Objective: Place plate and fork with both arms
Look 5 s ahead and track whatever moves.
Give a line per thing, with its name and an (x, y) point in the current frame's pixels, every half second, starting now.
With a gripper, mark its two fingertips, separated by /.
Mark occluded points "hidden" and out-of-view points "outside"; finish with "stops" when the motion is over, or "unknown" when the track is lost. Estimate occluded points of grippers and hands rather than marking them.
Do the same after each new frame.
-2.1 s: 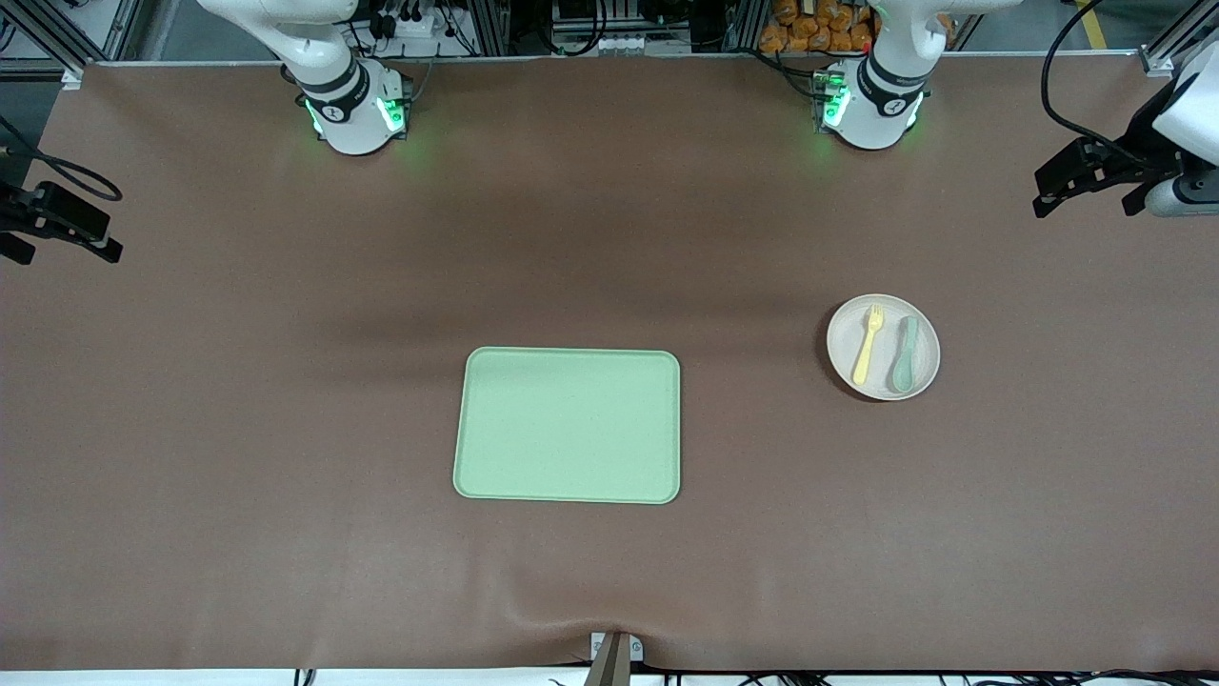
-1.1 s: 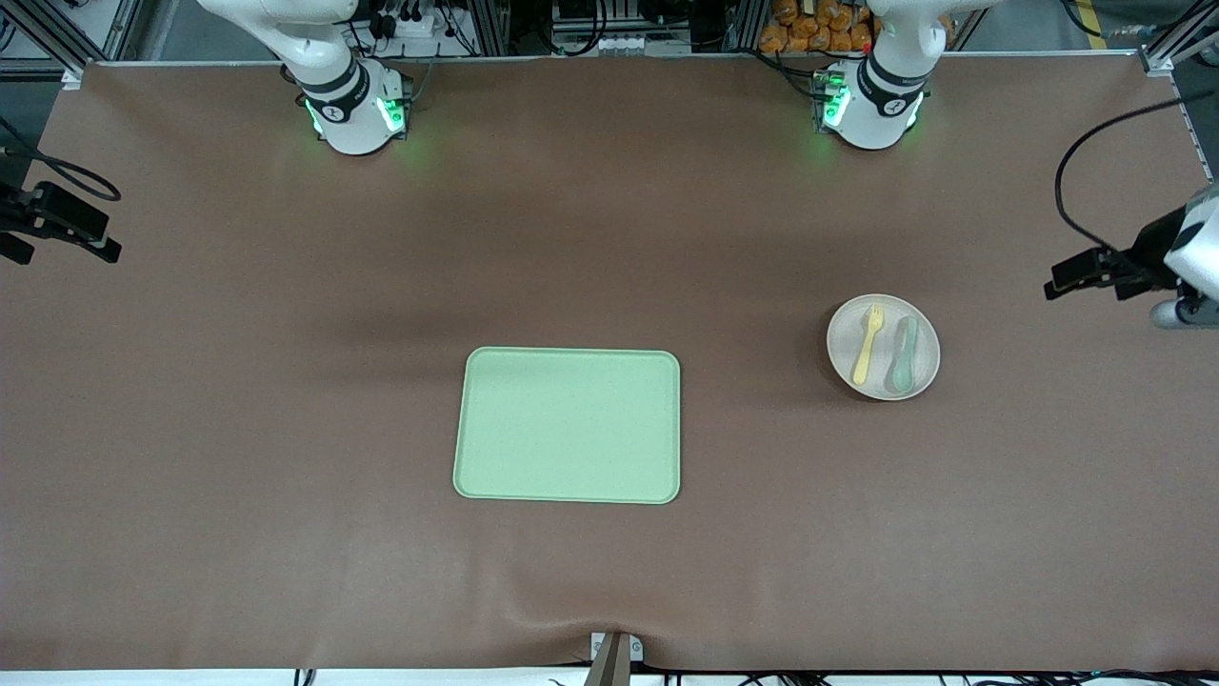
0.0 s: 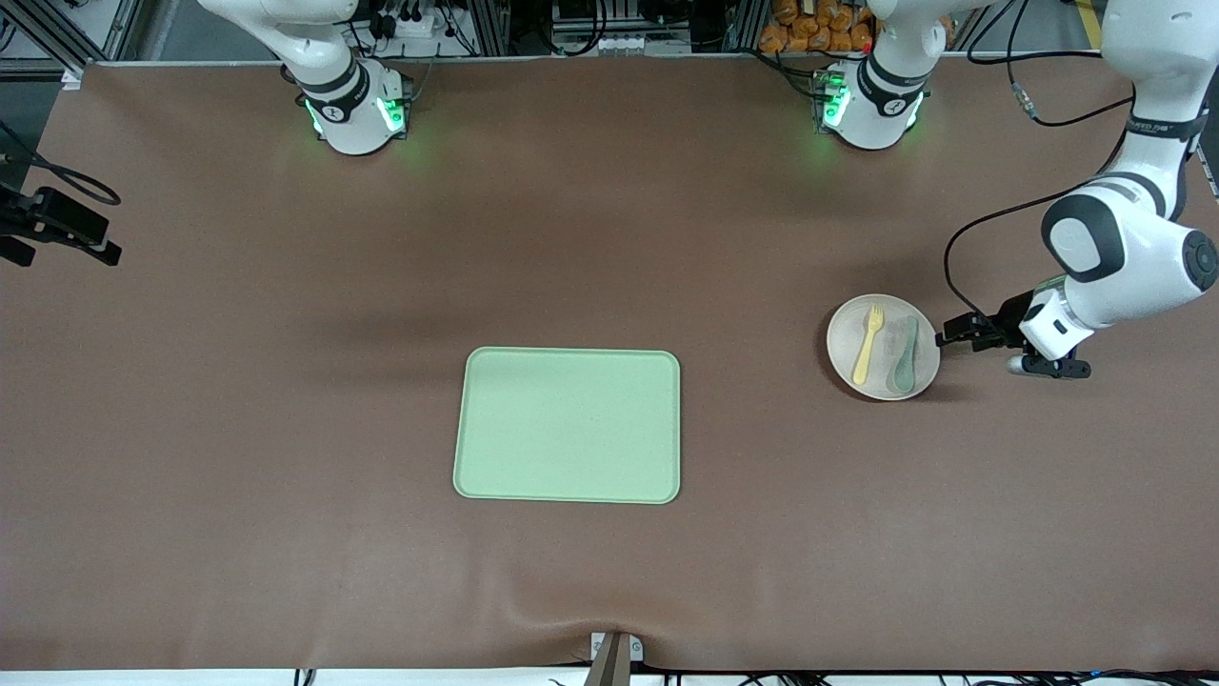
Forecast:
round beige plate: (884, 347) (884, 347) (884, 347) (882, 348) (846, 378) (795, 405) (724, 418) (653, 430) (601, 439) stops
yellow fork: (869, 345) (869, 345) (869, 345) (867, 347) (831, 376) (782, 404) (712, 416) (642, 429) (592, 438) stops
pale green spoon: (905, 354) (905, 354) (905, 354) (905, 356) (870, 385) (822, 413) (751, 423) (679, 433) (627, 442) stops
robot's left gripper: (939, 342)/(974, 346) (931, 349)/(960, 352) (923, 350)/(944, 351) (924, 350)/(932, 351) (923, 370)/(924, 370) (831, 414)/(833, 414) (719, 435)/(721, 434) (664, 428)/(666, 428) (647, 423)/(651, 422) (642, 435)/(677, 426) (787, 407)/(843, 390)

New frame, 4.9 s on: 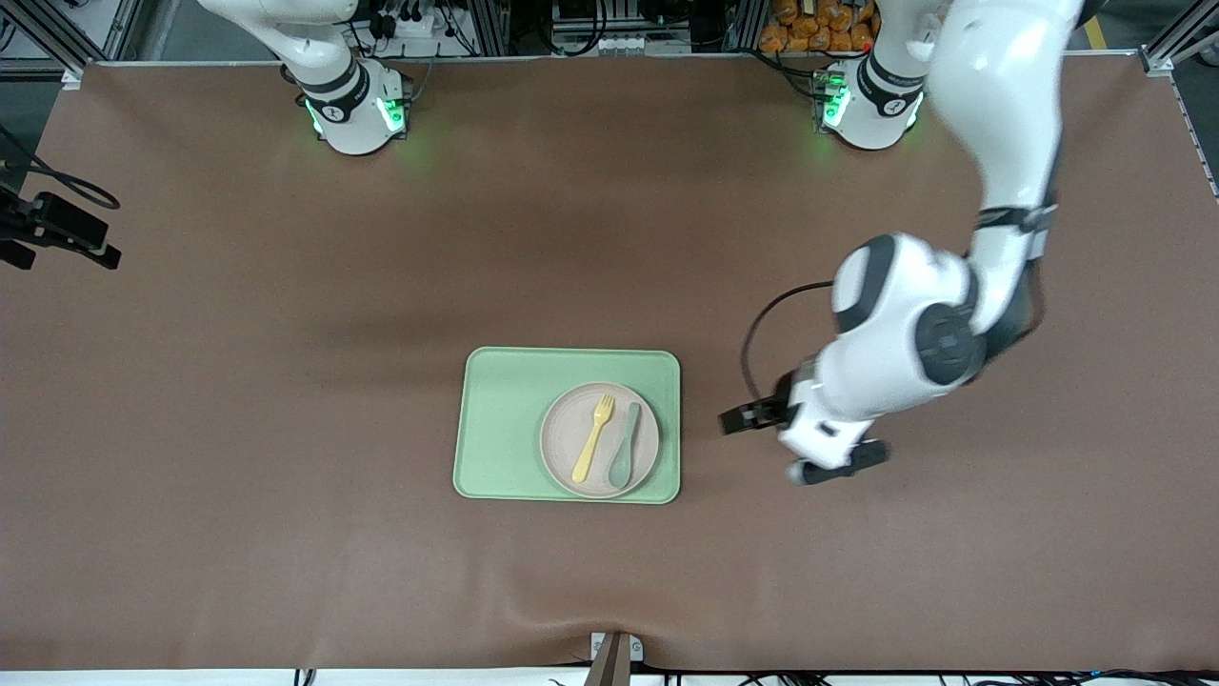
robot's left gripper: (729, 424)/(782, 410) (915, 351)/(977, 329) (1016, 313)/(1082, 296) (1048, 305)/(1124, 288) (1055, 288)/(1135, 275) (1070, 285)/(1152, 272) (1023, 259)/(1104, 248) (1013, 240)/(1092, 228) (1016, 225)/(1098, 223) stops
robot's right gripper: (36, 263)/(116, 262) (95, 311)/(167, 309) (158, 325)/(226, 320) (280, 375)/(344, 380) (423, 393)/(480, 410) (510, 405)/(563, 423) (551, 417)/(596, 435) (568, 424)/(603, 438) (578, 422)/(608, 434) (585, 425)/(605, 433) (590, 428)/(597, 432)

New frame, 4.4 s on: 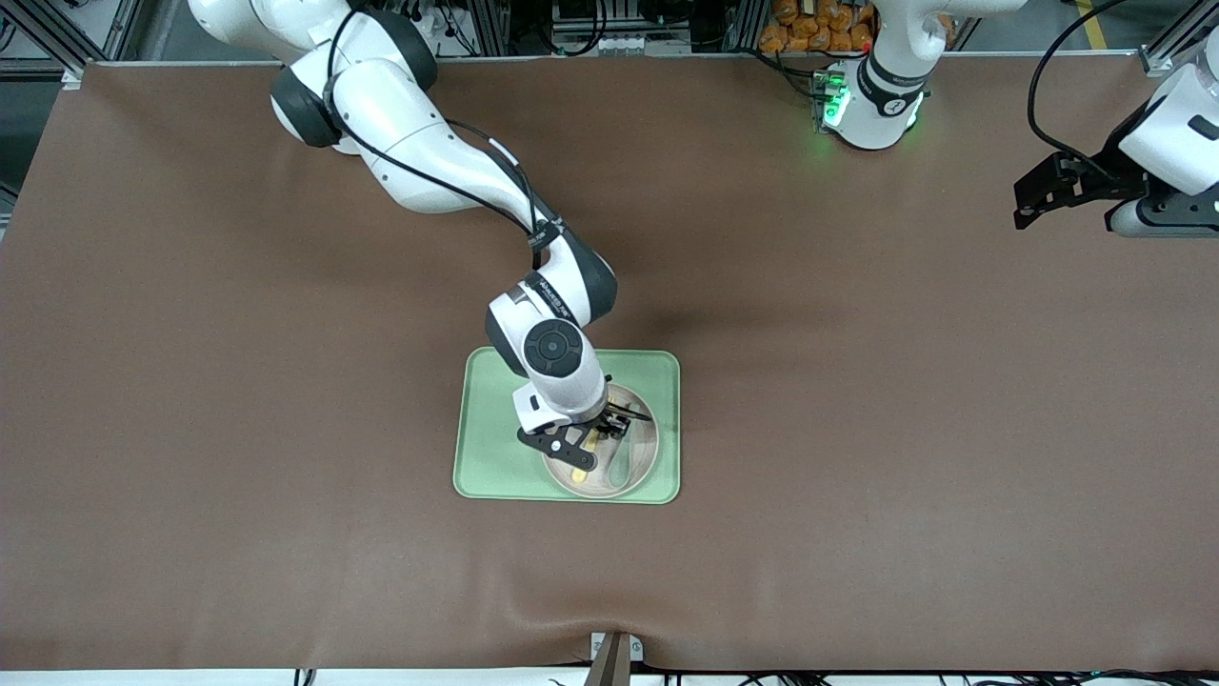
yellow fork: (592, 438) (579, 447) (566, 456) (552, 465) (515, 452) (502, 440) (509, 434) stops
robot's left gripper: (1020, 223)/(1103, 224) (1021, 223)/(1103, 224) (1018, 223)/(1101, 224) (1016, 223)/(1099, 225) (1021, 224)/(1104, 225) (1033, 226)/(1115, 225) (1033, 226)/(1115, 225) (1042, 227)/(1125, 225) stops
robot's right gripper: (583, 425)/(606, 434) (589, 428)/(598, 432) (592, 429)/(599, 432) (553, 447)/(561, 450) (506, 443)/(514, 445) (497, 428)/(504, 429) (505, 422)/(512, 422) (486, 421)/(524, 426) (418, 425)/(471, 435) (330, 404)/(390, 412) (168, 342)/(242, 340)

